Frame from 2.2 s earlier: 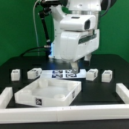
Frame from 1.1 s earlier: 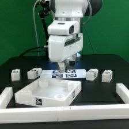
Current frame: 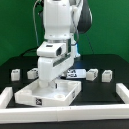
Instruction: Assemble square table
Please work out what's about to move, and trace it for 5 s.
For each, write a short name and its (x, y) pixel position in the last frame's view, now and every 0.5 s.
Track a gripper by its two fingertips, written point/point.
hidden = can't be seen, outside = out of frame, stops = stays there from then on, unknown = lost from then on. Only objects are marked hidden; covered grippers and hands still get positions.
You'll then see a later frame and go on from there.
white square tabletop: (49, 93) (48, 93) (46, 94) (51, 94) (64, 94) (81, 95) (95, 96) (98, 96) stops
gripper: (54, 88)/(62, 82) (57, 86)/(60, 84) (58, 85)/(59, 85) (58, 85)/(59, 85) (63, 85)/(64, 84) (69, 86)/(69, 85) (89, 88)/(89, 87) (91, 88)/(91, 87) (93, 88)/(93, 87) (93, 89)/(91, 86) (94, 91)/(90, 85)

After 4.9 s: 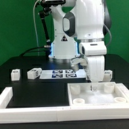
gripper: (94, 91)/(90, 85) (94, 90)/(90, 85) (99, 72)/(102, 69) (99, 72)/(111, 68) (95, 73)/(114, 70) (99, 73)/(118, 72) (96, 73)/(114, 73) (95, 73)/(112, 74) (97, 75)/(114, 76) (101, 74)/(118, 76) (102, 75)/(119, 76)

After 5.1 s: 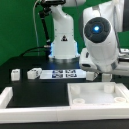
white table leg with tags: (107, 76) (108, 76) (107, 73) (106, 69) (104, 61) (101, 50) (100, 49) (105, 57) (112, 64) (114, 63) (115, 66)
gripper: (102, 75)/(119, 77) (103, 77)/(119, 79) (107, 77)/(114, 78) (107, 77)/(114, 78) (100, 57)/(108, 58) (100, 54)/(108, 54) (93, 45)/(103, 44) (97, 59)/(107, 57) (113, 55)/(124, 53) (102, 57)/(113, 56) (109, 57)/(120, 56)

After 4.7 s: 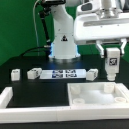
white table leg with tags: (112, 63) (117, 67) (114, 74) (117, 80) (119, 82) (121, 84) (122, 87) (120, 89) stops
gripper: (109, 56)/(120, 56) (111, 59)/(122, 58) (110, 67)/(122, 66) (111, 73)/(123, 73) (117, 75)/(128, 75) (117, 76)/(128, 76) (117, 79)/(128, 78) (113, 80)/outside (110, 80)/outside (110, 80)/outside (104, 83)/(128, 82)

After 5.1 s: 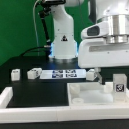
white square tabletop: (98, 96) (98, 96) (99, 96) (99, 96) (99, 97) (99, 97) (99, 97) (99, 97) (99, 97) (98, 97) (95, 97)
white table leg with tags: (120, 89) (120, 89) (121, 89) (121, 89) (121, 90) (122, 90) (122, 90) (122, 90) (123, 90) (120, 90) (116, 91)
gripper: (105, 84)/outside (109, 82)/outside (116, 81)/(128, 81) (114, 81)/(124, 83) (116, 80)/(120, 82) (113, 79)/(123, 84) (110, 79)/outside (114, 81)/outside (119, 81)/outside (117, 81)/(126, 83) (115, 81)/(119, 84)

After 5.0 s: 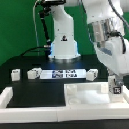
white square tabletop: (95, 97) (95, 97) (95, 97) (94, 97) (96, 97) (98, 97) stops
white table leg with tags: (116, 91) (117, 91) (117, 91) (116, 90) (117, 91) (121, 91) (122, 91) stops
gripper: (115, 81)/(119, 84) (113, 81)/outside (103, 85)/(128, 85) (103, 87)/(125, 85) (110, 86)/(121, 87) (116, 85)/(123, 88) (121, 85)/(122, 88) (114, 83)/(125, 90) (112, 82)/outside (114, 83)/outside (118, 84)/outside

